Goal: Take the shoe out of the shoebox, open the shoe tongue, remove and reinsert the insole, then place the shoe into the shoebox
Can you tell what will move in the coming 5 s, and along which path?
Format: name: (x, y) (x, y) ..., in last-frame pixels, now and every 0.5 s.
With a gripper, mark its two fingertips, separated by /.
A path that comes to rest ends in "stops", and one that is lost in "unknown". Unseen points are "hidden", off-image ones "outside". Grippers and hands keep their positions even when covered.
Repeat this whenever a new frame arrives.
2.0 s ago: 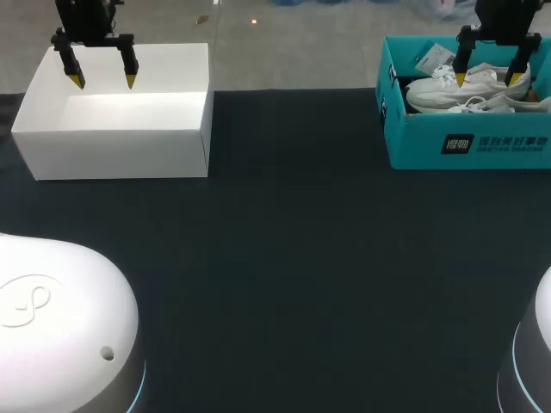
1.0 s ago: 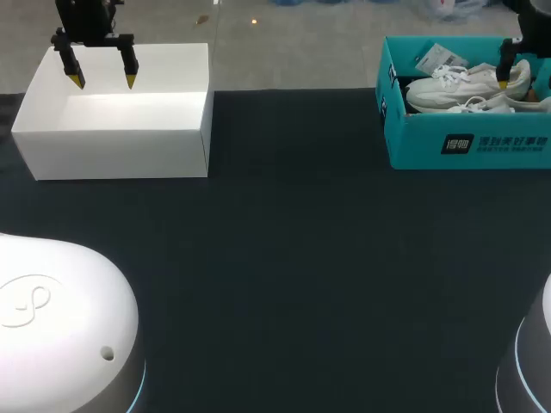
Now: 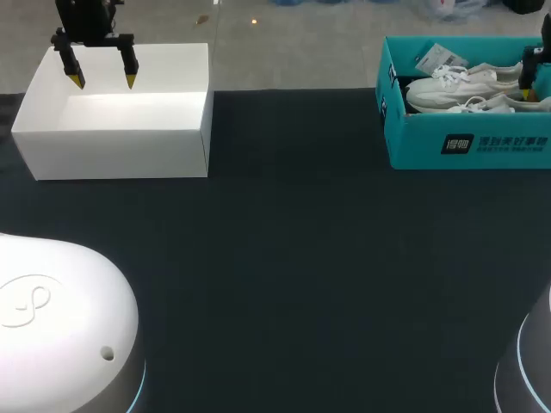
white sneaker: (498, 115) (498, 115) (498, 115) (500, 115) (499, 105) (501, 85) (508, 64) (510, 59) (503, 60) (478, 101) (425, 165)
robot's right gripper: (527, 97)/outside (527, 114)/outside (527, 127)/outside (545, 127)/outside outside outside outside outside outside outside (504, 148)/(509, 148)

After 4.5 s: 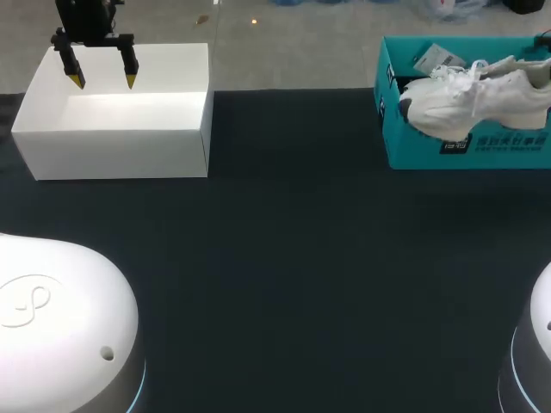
white sneaker: (478, 101) (425, 165) (367, 231) (334, 264) (326, 272) (319, 280) stops
robot's right gripper: outside (504, 148)/(509, 148) (450, 204)/(455, 204) (417, 236)/(422, 236) (397, 255)/(402, 255) (383, 263)/(400, 264) (376, 235)/(425, 235) (406, 225)/(451, 212) (421, 235)/(450, 210) (435, 240)/(443, 210) (437, 239)/(433, 205)

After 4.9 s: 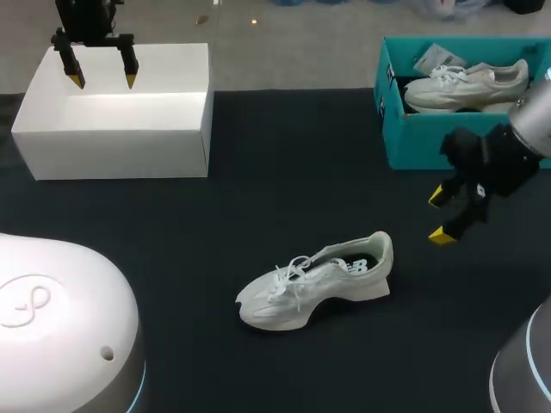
robot's right gripper: (435, 240)/(434, 207) (445, 243)/(436, 205) (442, 248)/(434, 211) (448, 257)/(442, 215) (447, 263)/(442, 221) (438, 277)/(429, 236) (407, 282)/(395, 243) (387, 292)/(372, 254) (371, 292)/(354, 257) (362, 295)/(349, 261) (375, 297)/(367, 263)

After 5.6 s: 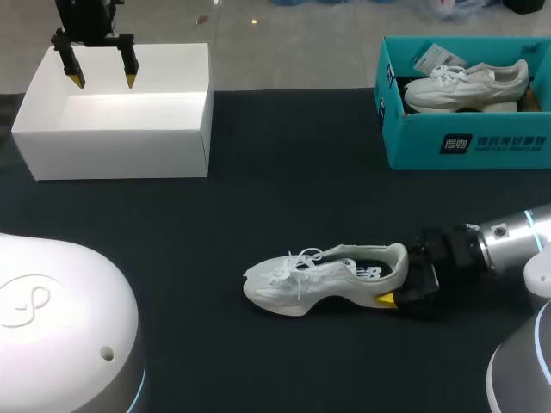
robot's left gripper: (85, 87)/(129, 87) (85, 87)/(129, 87) (85, 87)/(129, 87) (85, 93)/(131, 93) (133, 103)/(179, 105) (146, 114)/(192, 121) (149, 108)/(196, 105) (178, 167)/(225, 164) (230, 197)/(277, 202) (277, 216)/(322, 227) (308, 227)/(351, 244)

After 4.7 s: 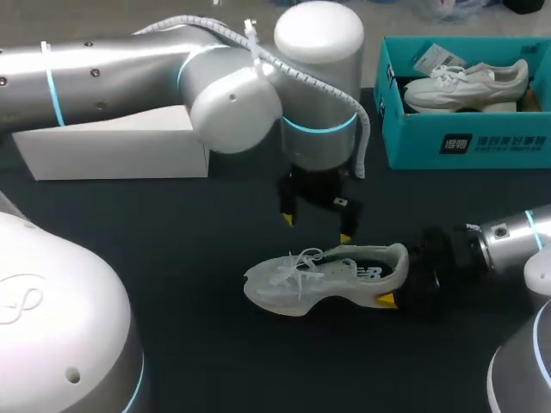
robot's left gripper: (295, 222)/(340, 237) (318, 228)/(361, 247) (332, 238)/(370, 261) (321, 254)/(359, 275) (300, 253)/(343, 266) (297, 254)/(342, 264) (295, 251)/(342, 253) (307, 257)/(329, 256) (306, 248)/(308, 248) (266, 264)/(277, 262) (249, 284)/(270, 280)

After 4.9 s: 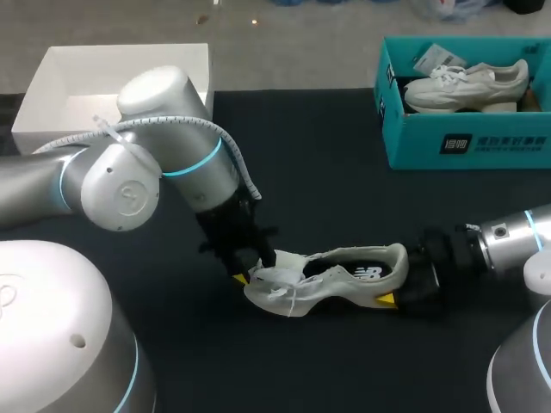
robot's left gripper: (250, 282)/(270, 277) (251, 271)/(288, 265) (255, 251)/(290, 261) (277, 229)/(296, 257) (297, 219)/(297, 250) (310, 234)/(310, 236) (345, 232)/(345, 233) (371, 257)/(371, 258) (374, 256)/(374, 257) (368, 266)/(368, 267) (356, 287)/(356, 288)

